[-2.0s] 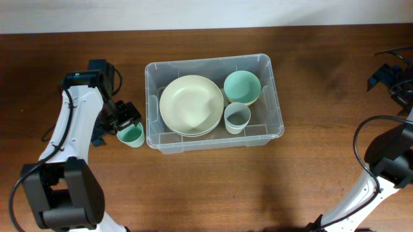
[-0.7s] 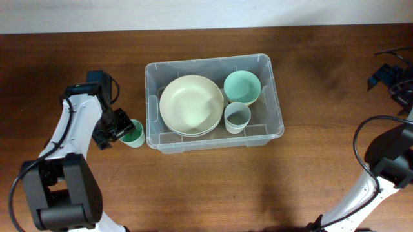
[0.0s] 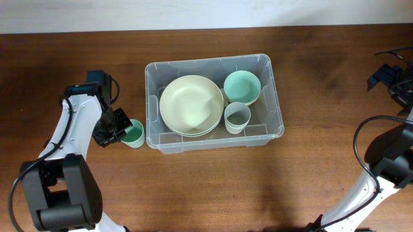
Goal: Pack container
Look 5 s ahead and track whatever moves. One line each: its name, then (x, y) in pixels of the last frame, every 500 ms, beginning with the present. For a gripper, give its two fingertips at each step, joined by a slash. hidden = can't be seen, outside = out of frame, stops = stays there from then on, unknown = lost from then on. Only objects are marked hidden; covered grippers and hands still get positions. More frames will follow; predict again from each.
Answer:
green cup: (132, 134) (112, 90) (135, 67) (212, 93) (237, 108) (237, 114) stops
robot's left gripper: (121, 140)/(121, 140) (88, 118)/(88, 118) (160, 51)/(160, 51) (225, 93)/(225, 93) (224, 103)/(224, 103) (209, 100)/(240, 109) (167, 89)/(203, 92) (115, 115)/(161, 118) (107, 133)/(154, 136) (130, 114)/(170, 127) (120, 118)/(158, 131)

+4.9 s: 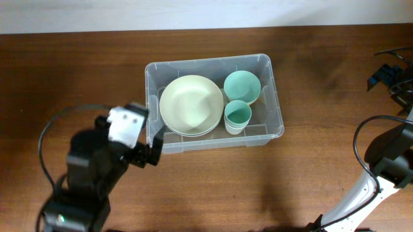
robot's left gripper: (125, 113)/(163, 127) (113, 126)/(153, 137) (102, 135)/(145, 142) (112, 138)/(150, 146) (117, 143)/(153, 151) stops
robot's right gripper: (371, 90)/(397, 113) (371, 90)/(397, 113) (371, 90)/(397, 113) (371, 90)/(397, 113) (371, 90)/(397, 113) (371, 90)/(397, 113) (371, 90)/(397, 113) (375, 86)/(401, 109) (360, 56)/(398, 78) (327, 123)/(364, 136) (305, 126)/(343, 126)

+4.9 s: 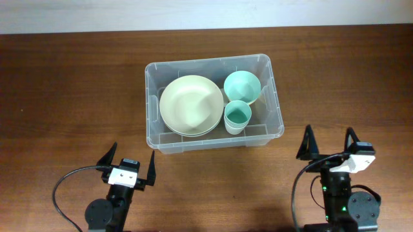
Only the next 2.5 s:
robot's right gripper: (309, 126)/(346, 128) (304, 133)/(343, 130) (296, 135)/(332, 132) (286, 142)/(322, 137) stops

